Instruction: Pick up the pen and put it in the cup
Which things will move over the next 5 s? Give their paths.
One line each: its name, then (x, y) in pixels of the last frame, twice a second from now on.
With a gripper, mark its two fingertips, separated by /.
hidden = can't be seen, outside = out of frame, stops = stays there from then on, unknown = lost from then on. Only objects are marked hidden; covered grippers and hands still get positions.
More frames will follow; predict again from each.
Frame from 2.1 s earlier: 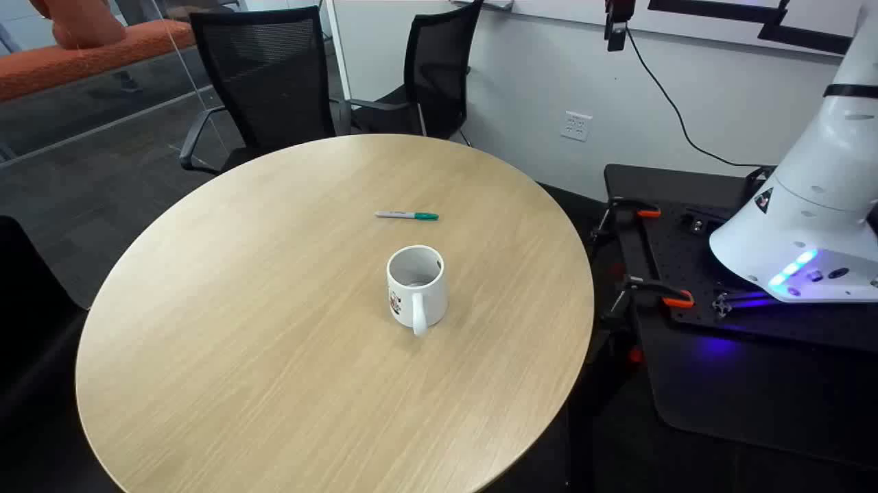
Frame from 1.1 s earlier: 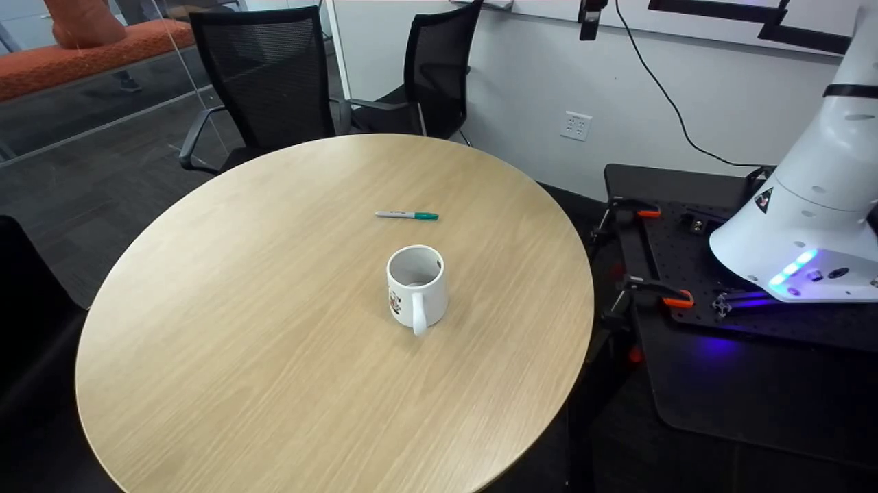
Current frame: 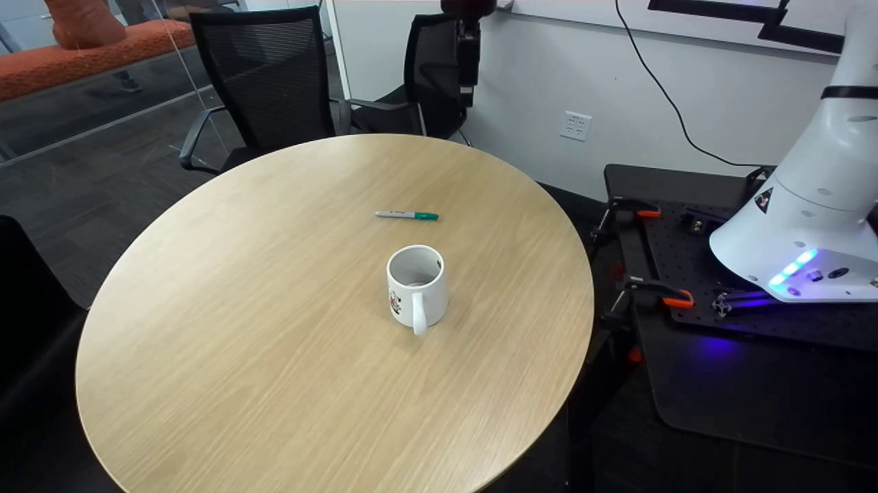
gripper: (462, 77)/(464, 105) (443, 118)/(444, 147) (435, 157)/(438, 183) (432, 162)/(436, 188) (421, 165)/(423, 191) (407, 175)/(405, 200) (401, 184)/(398, 208) (396, 193)/(391, 217) (391, 204)/(389, 218) (389, 208)/(388, 211) (379, 203)/(379, 206)

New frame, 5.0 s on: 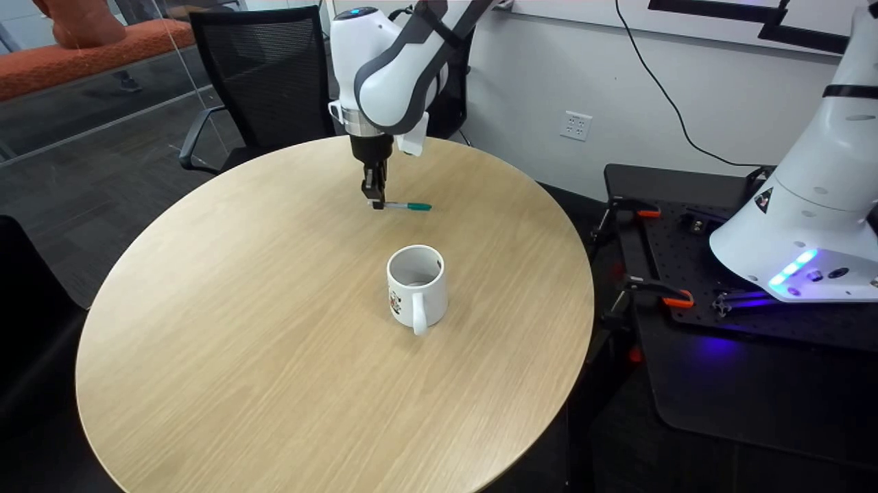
green-capped marker pen: (399, 205) (393, 172) (398, 141) (406, 141) (409, 144) (394, 157) (377, 166) (385, 167) (393, 168) (398, 181) (403, 195)
gripper: (379, 203)/(379, 206) (369, 170)/(368, 174) (371, 141)/(370, 145) (379, 145)/(381, 148) (383, 149)/(385, 151) (371, 161)/(375, 163) (359, 168)/(366, 170) (356, 174)/(364, 175) (383, 160)/(393, 161) (391, 162)/(401, 162) (395, 185)/(405, 186)

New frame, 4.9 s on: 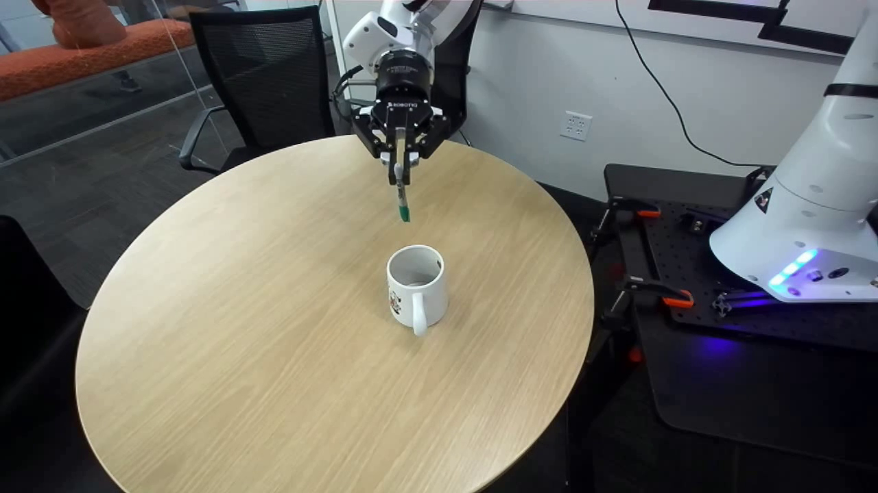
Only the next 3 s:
green-capped marker pen: (402, 193) (408, 209) (411, 226) (412, 262) (419, 266) (424, 271) (424, 271)
gripper: (394, 183)/(404, 183) (399, 199)/(409, 199) (403, 217)/(412, 216) (392, 234)/(419, 231) (369, 225)/(432, 218) (351, 183)/(423, 179) (346, 146)/(423, 147)

